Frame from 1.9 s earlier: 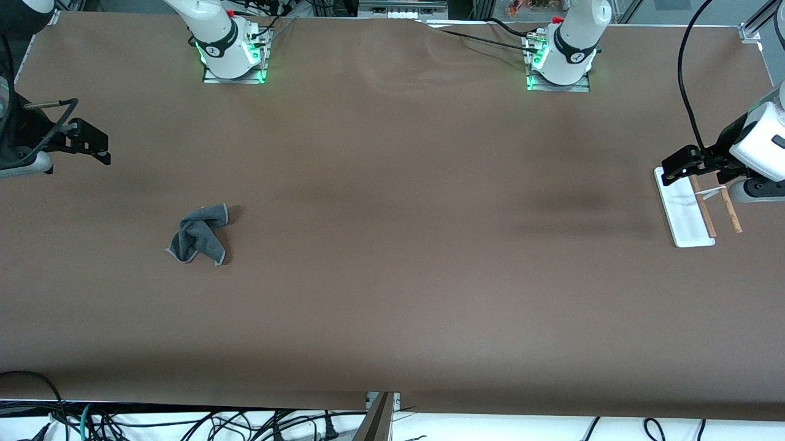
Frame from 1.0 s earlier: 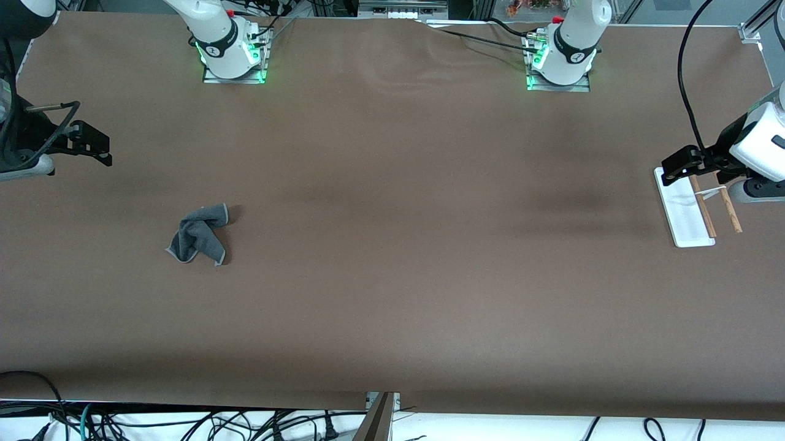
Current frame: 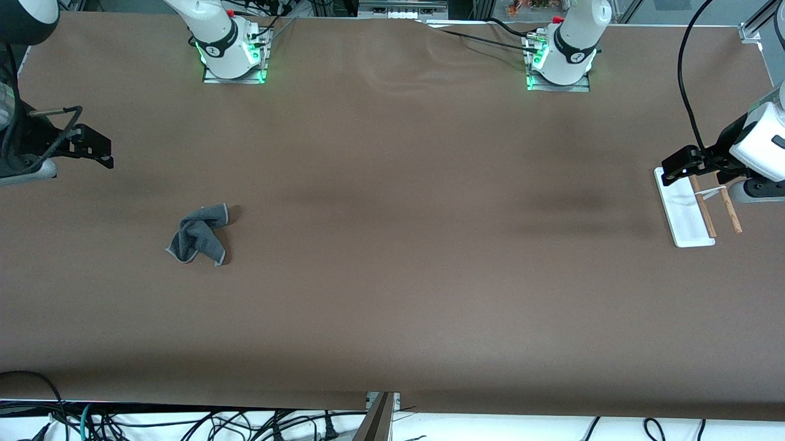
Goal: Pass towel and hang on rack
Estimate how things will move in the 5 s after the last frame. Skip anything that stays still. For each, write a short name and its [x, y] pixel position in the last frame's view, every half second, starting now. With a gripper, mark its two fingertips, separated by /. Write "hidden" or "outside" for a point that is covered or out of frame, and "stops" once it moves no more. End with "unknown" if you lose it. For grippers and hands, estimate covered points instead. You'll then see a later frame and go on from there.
grey and pink towel: [200, 234] [200, 234] [200, 234] [200, 234] [200, 234] [200, 234] [202, 245] [206, 264] [211, 284] [308, 260] [405, 233]
robot's right gripper: [57, 173]/[109, 165] [55, 202]/[105, 192] [93, 243]/[135, 234] [131, 258]/[167, 248] [137, 262]/[169, 250] [148, 262]/[177, 251] [164, 255]/[175, 250] [170, 263]/[170, 263] [184, 274]/[184, 274] [297, 243]/[298, 243] [413, 197]/[414, 197]

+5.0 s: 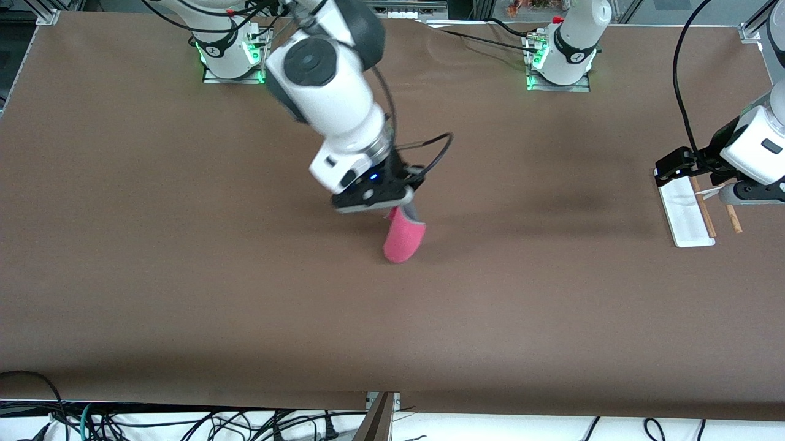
grey and pink towel: [404, 234] [427, 218] [451, 201] stops
robot's left gripper: [659, 181]/[709, 180] [650, 186]/[697, 184] [591, 198]/[627, 209] [523, 209]/[549, 235] [468, 211]/[490, 240] [468, 212]/[489, 242] [481, 206]/[498, 238] [481, 204]/[498, 237] [468, 200]/[485, 233] [460, 203]/[478, 236] [459, 205]/[475, 234]
robot's right gripper: [406, 201]/[406, 200] [451, 174]/[452, 174] [461, 167]/[462, 167] [463, 167]/[463, 167] [465, 164]/[466, 164] [465, 165]/[466, 165] [466, 168]/[467, 168] stops

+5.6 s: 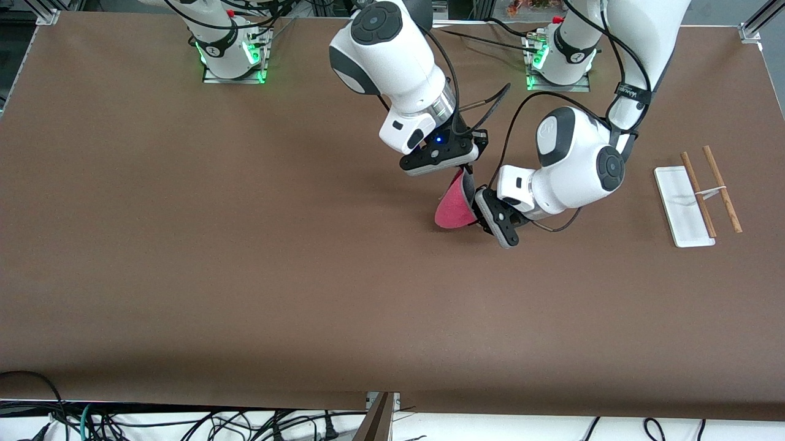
grey and pink towel: [456, 205] [503, 222] [551, 239] [624, 223] [690, 196] [709, 181] [707, 179] [702, 178] stops
robot's left gripper: [466, 222]/[467, 223] [491, 228]/[491, 228] [567, 215]/[567, 216] [666, 192]/[667, 192] [739, 162]/[739, 162] [760, 150]/[760, 151] [768, 158]/[768, 159] [772, 162]/[774, 164] [784, 160]/outside outside [774, 186]/outside
robot's right gripper: [468, 172]/[469, 172] [458, 178]/[473, 175] [379, 221]/[421, 215] [243, 265]/[289, 262] [102, 264]/[153, 259] [80, 191]/[132, 189] [54, 163]/[105, 163] [47, 166]/[97, 166] [51, 174]/[100, 174] stops

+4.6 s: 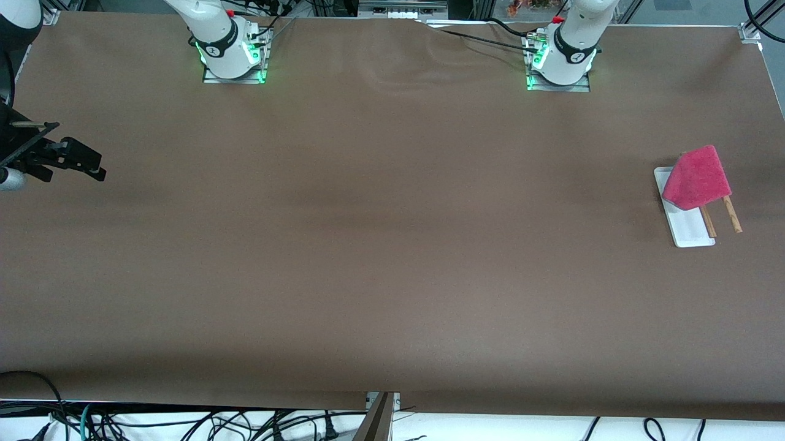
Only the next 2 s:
robot's left gripper: outside [764, 187]/outside [712, 166]/[749, 187] [670, 169]/[712, 169] [642, 168]/[686, 167]

